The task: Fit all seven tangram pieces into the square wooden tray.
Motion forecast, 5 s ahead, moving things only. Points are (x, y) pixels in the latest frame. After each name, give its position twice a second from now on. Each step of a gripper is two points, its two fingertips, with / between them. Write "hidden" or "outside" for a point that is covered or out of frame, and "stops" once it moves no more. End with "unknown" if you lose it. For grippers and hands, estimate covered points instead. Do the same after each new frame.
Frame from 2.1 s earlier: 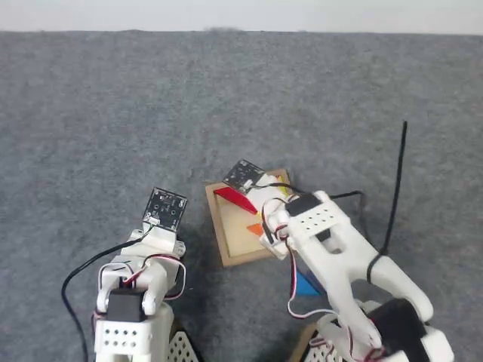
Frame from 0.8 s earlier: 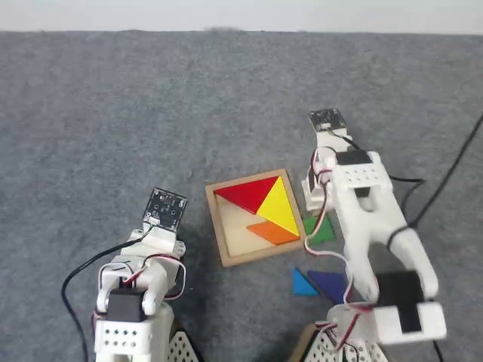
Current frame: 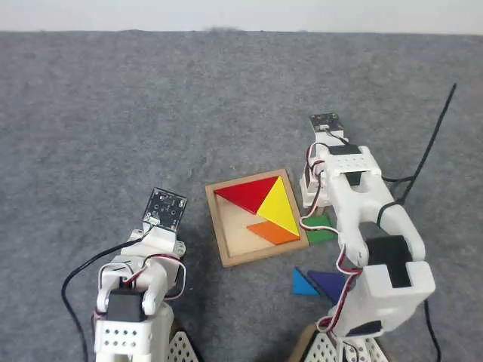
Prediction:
small brown triangle: (321, 207) (301, 198) hidden hidden hidden hidden (235, 218) hidden hidden hidden (247, 224)
right gripper: (313, 204)/(329, 201) (297, 192)/(312, 188) (244, 210)/(254, 198) (245, 216)/(251, 202) (244, 224)/(246, 208) (243, 222)/(247, 206) (243, 220)/(248, 205) (238, 216)/(245, 202) (235, 213)/(245, 200) (241, 212)/(251, 201) (244, 216)/(254, 205)

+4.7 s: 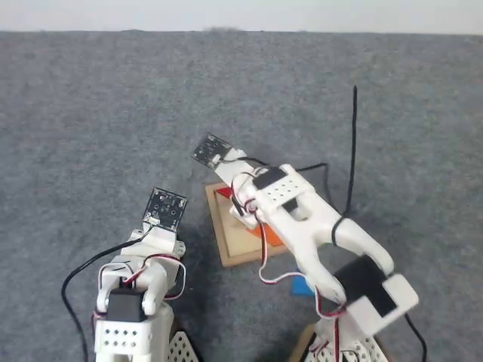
right gripper: (244, 213)/(254, 201) (244, 219)/(254, 208) (247, 219)/(256, 209) (253, 218)/(262, 209) (254, 218)/(263, 210) (249, 217)/(257, 209) (244, 216)/(251, 208) (236, 214)/(243, 207) (240, 218)/(248, 212) (242, 221)/(249, 214) (240, 224)/(247, 215)

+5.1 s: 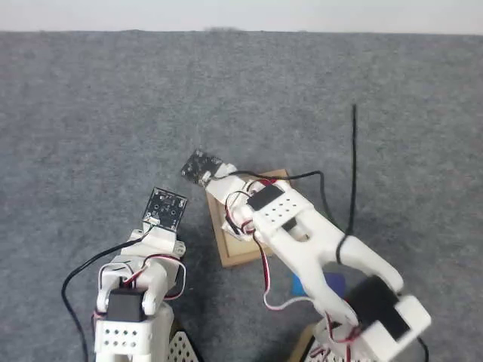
right gripper: (240, 224)/(246, 216) (236, 230)/(239, 220) (236, 233)/(237, 223) (238, 234)/(238, 224) (237, 234)/(237, 225) (236, 231)/(237, 221) (237, 225)/(239, 216) (243, 221)/(248, 212) (245, 218)/(252, 210) (238, 216)/(245, 208) (230, 213)/(238, 206)

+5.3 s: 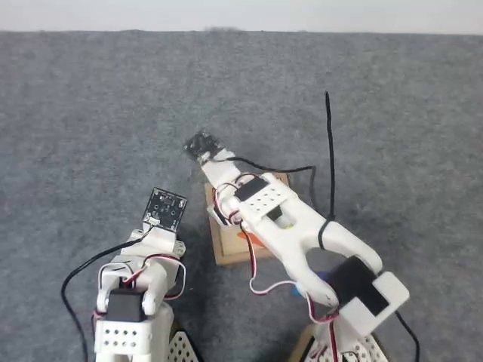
small brown triangle: hidden hidden hidden hidden hidden hidden hidden (235, 236) (247, 231) (263, 225) hidden
right gripper: (226, 212)/(233, 205) (220, 200)/(228, 194) (220, 208)/(229, 202) (223, 214)/(230, 207) (222, 218)/(230, 212) (222, 222)/(229, 216) (223, 221)/(231, 214) (230, 219)/(237, 212) (261, 213)/(269, 207) (293, 211)/(302, 206) (261, 234)/(268, 227)

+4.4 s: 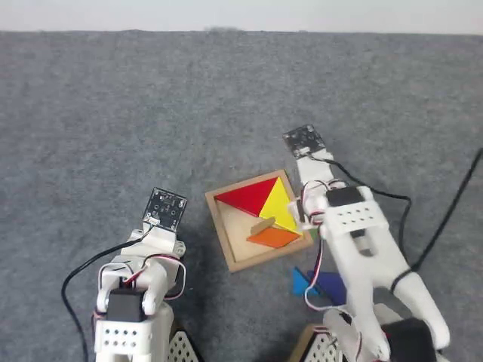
square wooden tray: (258, 219) (258, 219) (258, 219) (258, 219) (261, 213) (264, 201) stops
large red triangle: (250, 197) (250, 197) (250, 197) (250, 197) (252, 191) (254, 179) stops
large yellow triangle: (280, 209) (280, 209) (280, 209) (280, 209) (282, 203) (285, 191) stops
orange parallelogram: (273, 238) hidden hidden hidden hidden (278, 216) hidden hidden hidden hidden hidden
small brown triangle: (263, 225) hidden hidden hidden hidden (260, 206) hidden hidden hidden hidden hidden
green square: (322, 228) (322, 228) (322, 228) (323, 226) hidden hidden hidden hidden hidden (334, 219) (334, 219)
right gripper: (300, 206)/(309, 201) (268, 229)/(275, 223) (245, 246)/(251, 238) (246, 245)/(253, 237) (264, 220)/(271, 213) (281, 192)/(290, 187) (252, 202)/(260, 196) (246, 208)/(254, 201) (241, 213)/(249, 206) (240, 219)/(247, 212) (234, 218)/(241, 211)

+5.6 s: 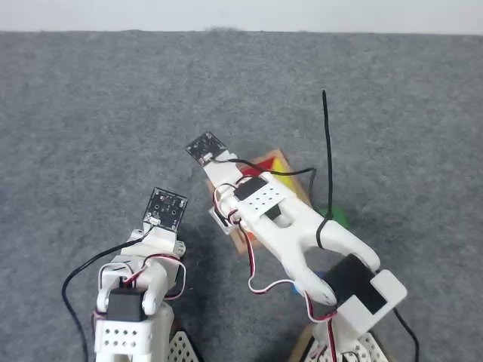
right gripper: (228, 213)/(235, 207) (233, 217)/(241, 210) (240, 212)/(248, 206) (247, 207)/(255, 201) (251, 204)/(260, 198) (244, 209)/(253, 203) (263, 219)/(271, 213) (251, 212)/(260, 206) (249, 211)/(257, 205) (250, 204)/(258, 198) (253, 205)/(262, 199)

